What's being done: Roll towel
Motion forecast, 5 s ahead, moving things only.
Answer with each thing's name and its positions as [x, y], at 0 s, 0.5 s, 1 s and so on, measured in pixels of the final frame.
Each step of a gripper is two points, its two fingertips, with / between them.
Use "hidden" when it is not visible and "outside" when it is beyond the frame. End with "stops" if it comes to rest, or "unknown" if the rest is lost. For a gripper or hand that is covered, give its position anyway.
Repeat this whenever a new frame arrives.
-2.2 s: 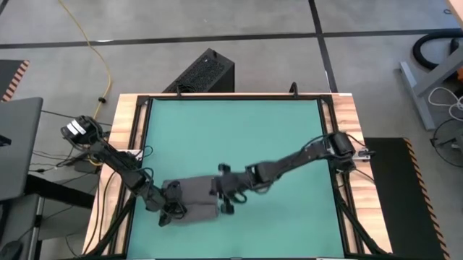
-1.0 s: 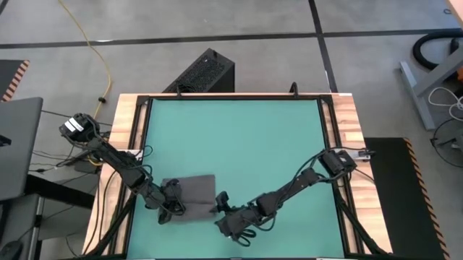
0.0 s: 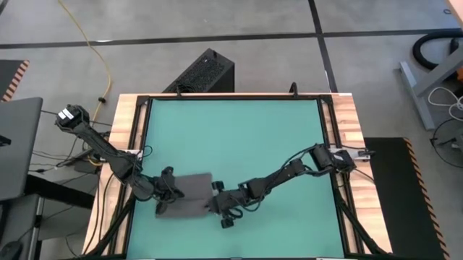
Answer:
grey towel: [184, 196] [186, 195] [187, 195] [187, 194] [187, 194] [187, 194] [187, 194] [187, 194] [179, 199] [180, 200] [186, 207]
robot's left gripper: [184, 197]/[184, 197] [187, 196]/[187, 196] [186, 200]/[186, 200] [182, 202]/[182, 202] [182, 202]/[182, 202] [183, 200]/[183, 200] [183, 200]/[183, 200] [183, 202]/[183, 202] [182, 207]/[181, 208] [184, 203]/[184, 204] [186, 185]/[186, 186]
robot's right gripper: [210, 211]/[210, 210] [210, 207]/[210, 206] [209, 203]/[210, 202] [209, 204]/[210, 202] [213, 203]/[216, 198] [215, 207]/[215, 200] [209, 215]/[207, 203] [210, 213]/[207, 201] [208, 202]/[206, 191] [205, 197]/[204, 196] [213, 208]/[213, 206]

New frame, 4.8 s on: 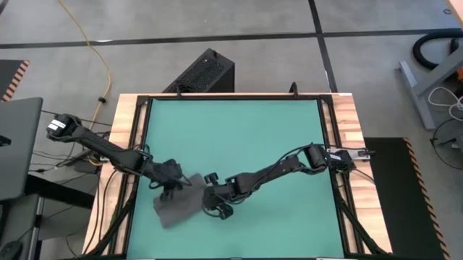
grey towel: [182, 201] [192, 215] [194, 215] [195, 215] [196, 214] [197, 213] [194, 215] [189, 218] [189, 216] [193, 211] [196, 208]
robot's left gripper: [182, 190]/[182, 192] [194, 188]/[194, 189] [199, 190]/[199, 190] [211, 199]/[211, 199] [204, 191]/[204, 191] [189, 211]/[189, 211] [181, 217]/[181, 217] [178, 220]/[178, 220] [175, 230]/[175, 230] [177, 232]/[177, 232] [186, 204]/[186, 204]
robot's right gripper: [209, 200]/[208, 198] [215, 215]/[215, 214] [213, 204]/[213, 203] [219, 205]/[219, 204] [217, 203]/[217, 201] [218, 201]/[218, 200] [215, 199]/[216, 194] [205, 212]/[205, 202] [205, 219]/[205, 210] [205, 200]/[204, 194] [207, 205]/[208, 198]

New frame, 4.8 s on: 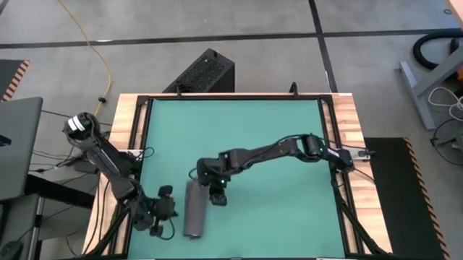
robot's left gripper: [177, 220]/[177, 220] [197, 187]/[197, 187] [200, 189]/[200, 189] [196, 189]/[196, 189] [191, 203]/[191, 203] [190, 206]/[190, 206] [189, 208]/[189, 208] [190, 192]/[190, 192] [186, 193]/[186, 193] [183, 195]/[183, 195] [182, 198]/[182, 198]
robot's right gripper: [209, 199]/[209, 193] [188, 230]/[187, 222] [193, 230]/[193, 227] [203, 231]/[202, 228] [194, 230]/[194, 227] [202, 237]/[202, 234] [198, 241]/[198, 238] [207, 238]/[207, 235] [210, 236]/[209, 233] [217, 225]/[217, 223] [218, 219]/[218, 217]

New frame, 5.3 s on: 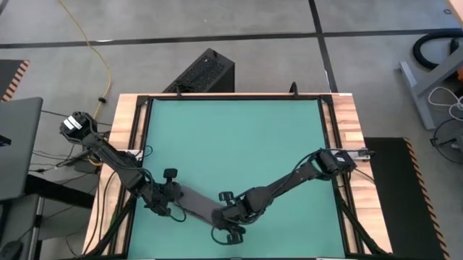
grey towel: [199, 206] [197, 206] [194, 209] [190, 203] [185, 203] [181, 207] stops
robot's left gripper: [182, 195]/[182, 195] [184, 203]/[184, 203] [187, 193]/[187, 193] [183, 181]/[183, 181] [190, 211]/[190, 211] [183, 216]/[183, 216] [198, 189]/[198, 189] [193, 157]/[193, 157] [181, 155]/[181, 155] stops
robot's right gripper: [220, 223]/[220, 220] [220, 212]/[220, 210] [207, 232]/[206, 229] [200, 226]/[199, 223] [218, 202]/[218, 199] [230, 196]/[230, 193] [229, 180]/[229, 177] [248, 152]/[248, 150] [275, 150]/[275, 148] [278, 146]/[279, 144] [279, 148]/[280, 146]

